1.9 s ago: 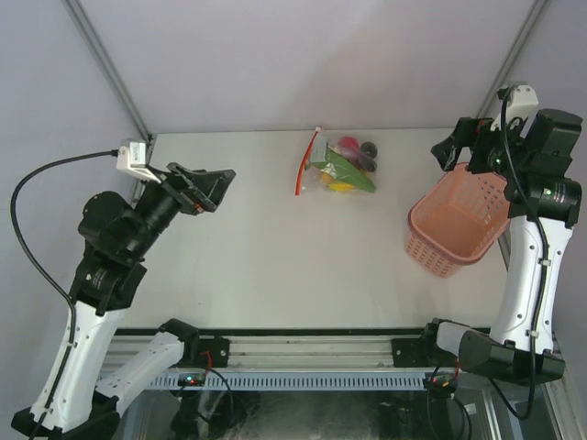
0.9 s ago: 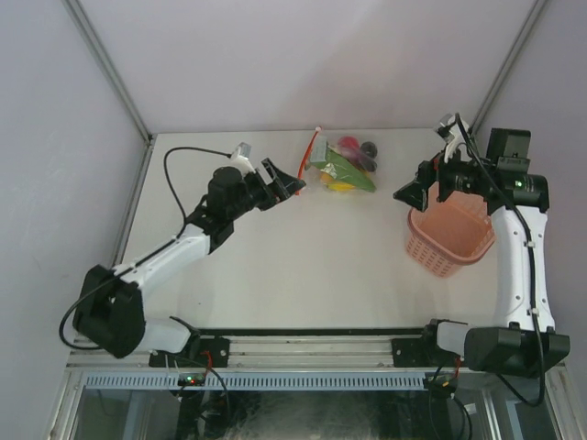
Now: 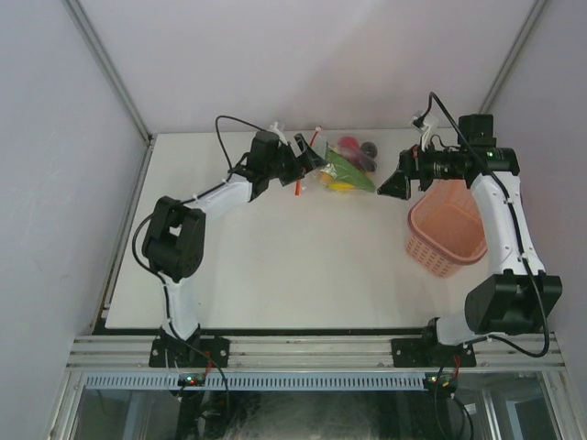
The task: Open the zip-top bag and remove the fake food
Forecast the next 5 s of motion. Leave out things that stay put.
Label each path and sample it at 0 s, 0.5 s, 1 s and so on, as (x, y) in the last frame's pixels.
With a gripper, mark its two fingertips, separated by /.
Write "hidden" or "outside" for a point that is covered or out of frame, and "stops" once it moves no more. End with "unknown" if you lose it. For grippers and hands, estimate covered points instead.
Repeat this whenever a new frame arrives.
clear zip-top bag of fake food: (337, 165) (337, 165) (336, 165) (317, 171) (300, 221) (293, 250) (293, 248) (298, 240) (303, 233) stops
robot's left gripper: (304, 175)/(324, 163) (283, 168)/(298, 162) (299, 183)/(305, 180) (296, 184)/(296, 184) (304, 199)/(304, 199) (308, 210)/(308, 210) (311, 209)/(311, 209) (306, 207)/(311, 193) (243, 220)/(254, 206) (251, 221)/(254, 207) (269, 204)/(269, 195)
robot's right gripper: (378, 191)/(394, 177) (372, 188)/(387, 175) (372, 188)/(386, 176) (362, 195)/(374, 178) (320, 212)/(324, 179) (317, 236)/(325, 203) (310, 228)/(315, 210) (314, 209)/(314, 209) (320, 200)/(320, 199) stops

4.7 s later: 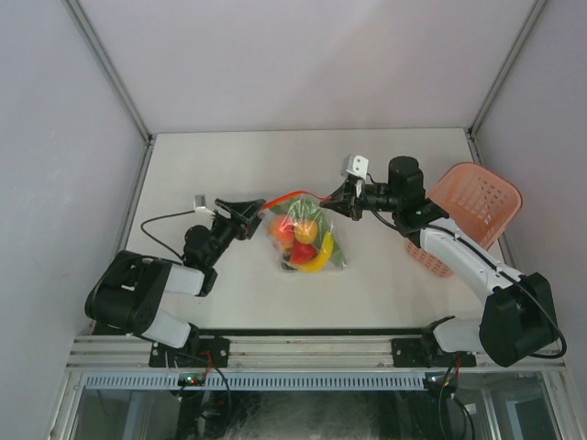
robot's left gripper: (263, 213)/(264, 200) (271, 206)/(271, 196) (264, 212)/(267, 204) (262, 217)/(266, 214) (261, 220)/(267, 218) (268, 226)/(274, 224) (270, 221)/(278, 212) (275, 212)/(279, 203) (282, 206)/(282, 206) (296, 212)/(296, 212) (297, 207)/(297, 207)
robot's right gripper: (320, 203)/(320, 203) (323, 198)/(323, 198) (330, 195)/(330, 194) (331, 196)/(331, 196) (332, 197)/(332, 196) (332, 200)/(332, 199) (329, 207)/(329, 207) (324, 214)/(324, 213) (331, 220)/(332, 212) (332, 212)/(332, 182) (310, 209)/(315, 195)

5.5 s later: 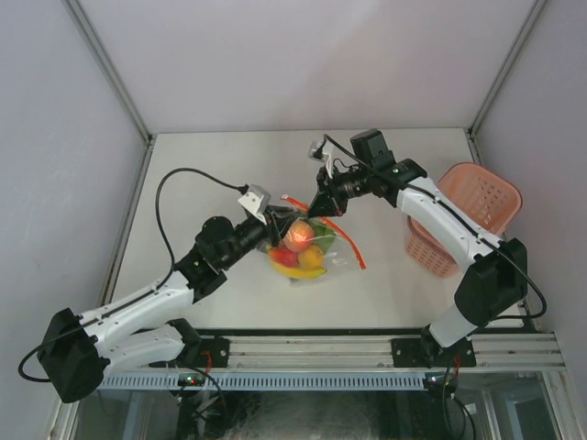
clear zip-top bag of fake food: (308, 240) (322, 235) (323, 229) (325, 228) (330, 221) (325, 226) (321, 230) stops
robot's left gripper: (294, 208)/(298, 212) (254, 212)/(277, 227) (273, 204)/(293, 223) (305, 197)/(311, 205) (310, 198)/(318, 209) (315, 210)/(315, 210) (315, 211)/(315, 211) (314, 211)/(314, 211) (314, 211)/(314, 211) (307, 205)/(315, 215) (301, 205)/(310, 221)
robot's right gripper: (307, 215)/(307, 215) (318, 211)/(318, 211) (314, 206)/(314, 205) (315, 207)/(315, 207) (322, 198)/(322, 198) (326, 202)/(324, 189) (306, 199)/(306, 185) (298, 203)/(300, 196) (296, 201)/(296, 199) (299, 198)/(299, 198) (303, 202)/(303, 201)

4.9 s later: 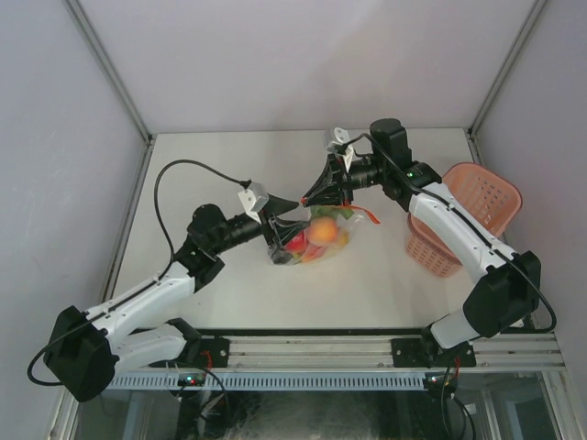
clear zip-top bag of fake food: (321, 233) (320, 234) (317, 234) (316, 237) (311, 235) (311, 231) (314, 229) (314, 228) (312, 226) stops
robot's left gripper: (299, 204)/(309, 222) (311, 211)/(311, 211) (308, 209)/(308, 209) (305, 209)/(305, 209) (302, 208)/(302, 208) (296, 203)/(296, 203) (292, 201)/(292, 201) (287, 201)/(287, 201) (283, 198)/(283, 198) (280, 196)/(280, 196) (278, 196)/(278, 196)
robot's right gripper: (303, 202)/(302, 201) (304, 204)/(304, 203) (310, 203)/(310, 202) (314, 205)/(313, 204) (317, 208)/(317, 207) (322, 206)/(322, 205) (331, 206)/(331, 205) (337, 208)/(337, 208) (341, 207)/(341, 207) (345, 208)/(345, 207) (348, 207)/(348, 206)

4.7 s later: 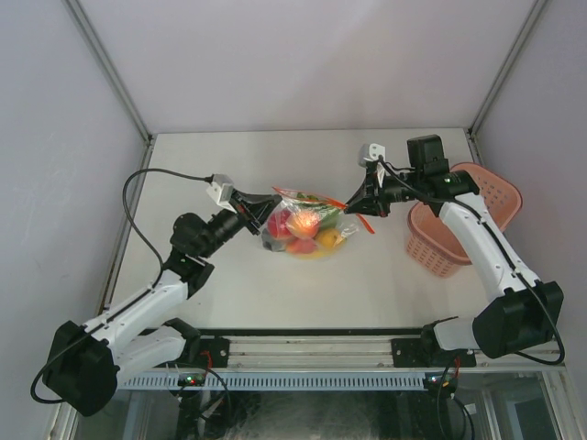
clear zip-top bag of fake food: (309, 223) (310, 225) (308, 225) (307, 222) (306, 223) (306, 223) (300, 226) (298, 227) (299, 224) (308, 209) (320, 196)
robot's left gripper: (279, 195)/(279, 195) (278, 197)/(278, 197) (275, 198)/(275, 198) (271, 196)/(271, 196) (270, 195)/(270, 195) (271, 195)/(271, 195) (284, 197)/(284, 197) (288, 199)/(288, 199) (290, 200)/(290, 200) (263, 179)/(277, 177) (266, 196)/(283, 183)
robot's right gripper: (346, 207)/(346, 207) (349, 208)/(349, 207) (351, 210)/(351, 209) (354, 210)/(354, 209) (361, 213)/(361, 212) (368, 216)/(368, 215) (350, 217)/(354, 189) (324, 195)/(329, 180) (316, 190)/(316, 187) (313, 169)/(313, 168) (319, 170)/(319, 170)

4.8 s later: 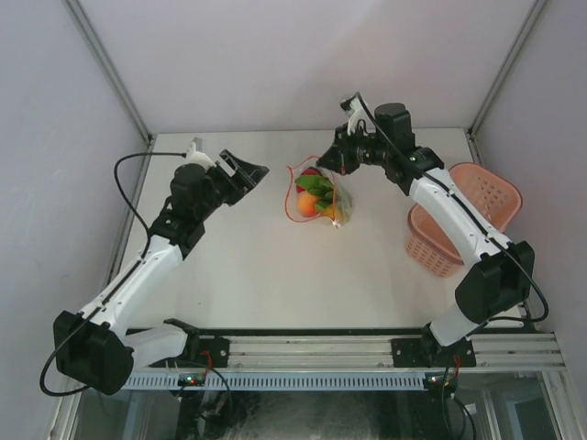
clear zip-top bag of fake food: (318, 192) (324, 202) (325, 204) (330, 201) (337, 200) (327, 225) (325, 231) (325, 233) stops
robot's left gripper: (251, 183)/(267, 170) (280, 219)/(301, 208) (283, 214)/(303, 204) (301, 219)/(310, 215) (333, 200)/(333, 200) (285, 244)/(293, 240) (264, 225)/(277, 226) (272, 221)/(293, 239) (263, 224)/(282, 243) (273, 237)/(289, 253) (285, 240)/(299, 258)
robot's right gripper: (317, 163)/(317, 163) (319, 169)/(320, 169) (320, 169)/(321, 169) (319, 169)/(320, 169) (338, 162)/(338, 162) (307, 206)/(307, 206) (298, 211)/(298, 210) (295, 223)/(295, 223) (294, 227)/(294, 227) stops

